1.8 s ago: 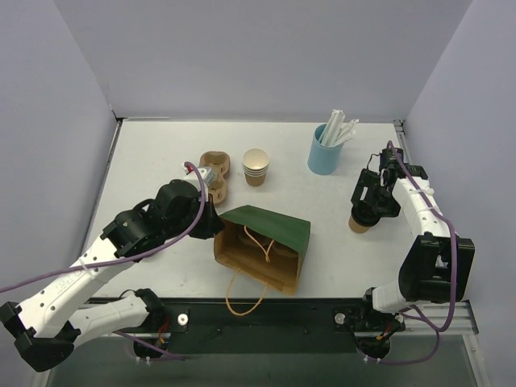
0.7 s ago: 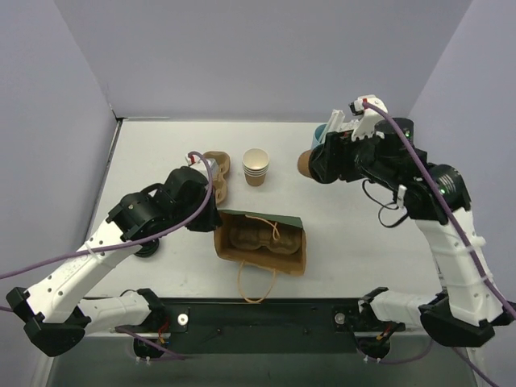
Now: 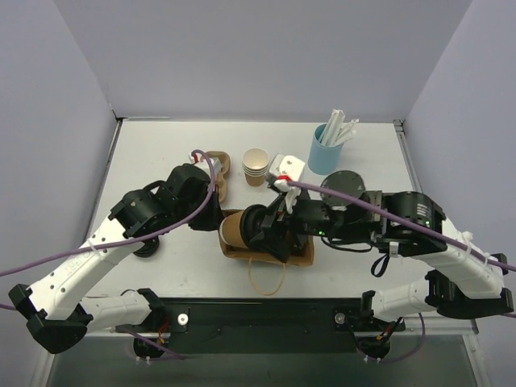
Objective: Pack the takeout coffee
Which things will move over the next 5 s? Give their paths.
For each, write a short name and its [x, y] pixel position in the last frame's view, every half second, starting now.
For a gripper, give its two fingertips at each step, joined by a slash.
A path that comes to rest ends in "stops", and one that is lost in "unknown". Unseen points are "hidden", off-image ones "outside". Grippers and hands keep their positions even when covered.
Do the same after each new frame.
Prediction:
green paper bag: [266, 238] [268, 244] [273, 245] [273, 245] [273, 244] [275, 243] [276, 241] [277, 240] [277, 240] [279, 240] [282, 241]
robot's left gripper: [225, 223]/[225, 223] [229, 224]/[229, 224] [235, 227]/[235, 227] [232, 231]/[232, 231] [239, 236]/[239, 236] [242, 231]/[242, 231] [241, 232]/[241, 232] [240, 232]/[240, 232] [240, 232]/[240, 232] [242, 230]/[242, 230] [245, 232]/[245, 232]
robot's right gripper: [253, 241]/[265, 215] [260, 250]/[268, 223] [274, 254]/[278, 229] [280, 258]/[282, 235] [285, 248]/[289, 226] [292, 244]/[293, 222] [291, 246]/[290, 225] [291, 244]/[290, 223] [292, 243]/[292, 222] [297, 247]/[297, 226] [300, 248]/[301, 227]

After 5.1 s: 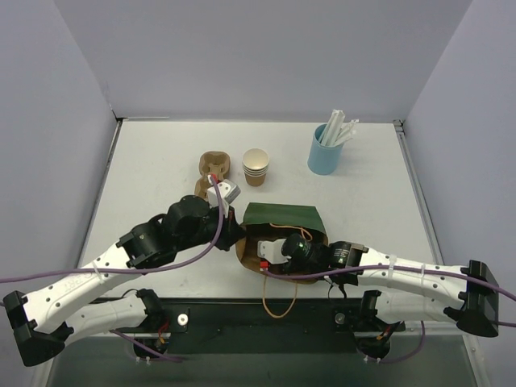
green paper bag: [282, 241] [285, 239] [285, 240] [285, 239] [286, 237] [287, 236] [289, 236] [291, 236] stops
robot's left gripper: [246, 232]/[246, 232] [248, 233]/[248, 233] [248, 233]/[248, 233] [249, 233]/[249, 233] [249, 233]/[249, 233] [251, 233]/[251, 233] [254, 232]/[254, 232] [257, 232]/[257, 232] [259, 231]/[259, 231] stops
robot's right gripper: [300, 248]/[301, 227] [297, 243]/[299, 223] [297, 243]/[300, 223] [297, 241]/[301, 221] [297, 238]/[301, 219] [297, 237]/[302, 217] [300, 235]/[305, 216] [300, 235]/[306, 214] [303, 242]/[310, 217] stops

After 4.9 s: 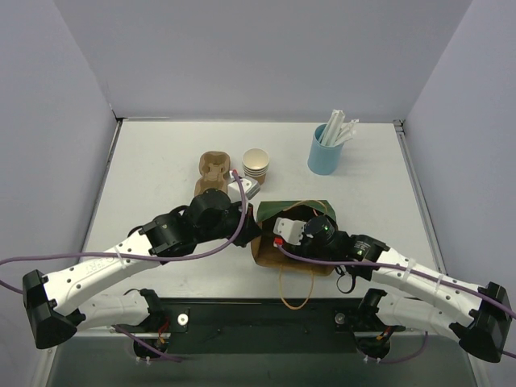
green paper bag: [294, 237] [294, 237] [293, 237] [293, 237] [293, 237] [292, 233] [284, 216] [287, 218] stops
robot's left gripper: [261, 231]/[261, 231] [262, 232]/[262, 232] [260, 232]/[260, 232] [257, 232]/[257, 232] [255, 233]/[256, 234] [251, 222]/[261, 226] [231, 203]/[251, 208] [196, 196]/[225, 200] [178, 213]/[206, 213] [184, 213]/[212, 210] [188, 207]/[217, 205]
robot's right gripper: [304, 241]/[312, 216] [302, 243]/[311, 215] [298, 244]/[306, 217] [293, 242]/[301, 216] [284, 240]/[289, 222] [281, 243]/[288, 226] [277, 211]/[287, 194] [305, 139]/[323, 132] [348, 123]/[363, 127] [347, 135]/[354, 137] [349, 136]/[349, 136]

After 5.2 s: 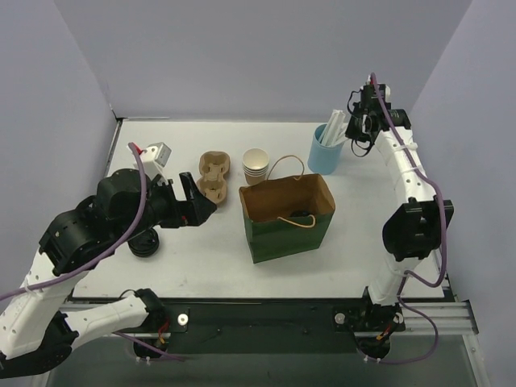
white wrapped straw: [338, 143] [338, 132] [330, 134] [328, 163] [332, 187] stops
robot's right gripper: [351, 135]/[351, 135] [361, 121]/[361, 121] [357, 123]/[357, 123] [352, 129]/[352, 129] [347, 153]/[349, 154] [356, 166]/[361, 171] [358, 173]/[360, 180] [354, 168]/[356, 174] [333, 169]/[336, 177] [338, 178]/[341, 187] [352, 178]/[356, 187]

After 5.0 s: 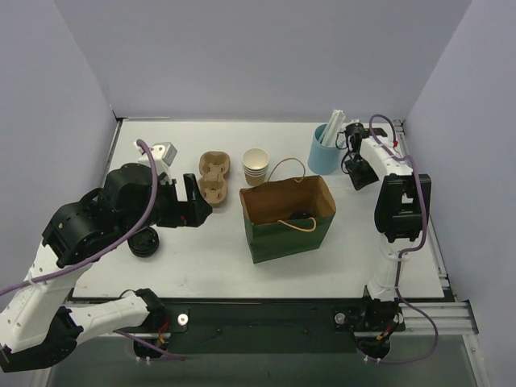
white wrapped straw: [333, 189] [333, 189] [333, 189] [333, 189] [335, 191] [347, 195] [373, 172] [363, 163] [299, 181] [258, 201] hidden
robot's left gripper: [179, 207]/[211, 208] [183, 207]/[215, 208] [187, 208]/[218, 208] [189, 208]/[220, 207] [189, 206]/[220, 205] [187, 203]/[219, 203] [181, 199]/[211, 201] [183, 198]/[213, 200] [181, 201]/[210, 204] [180, 207]/[209, 209] [188, 198]/[215, 202]
robot's right gripper: [353, 178]/[357, 187] [357, 177]/[363, 186] [351, 176]/[357, 185] [349, 185]/[353, 193] [351, 190]/[351, 191] [370, 183]/[370, 183] [422, 147]/[422, 147] [404, 127]/[404, 127] [305, 140]/[305, 140] [249, 174]/[258, 169] [295, 170]/[329, 164]

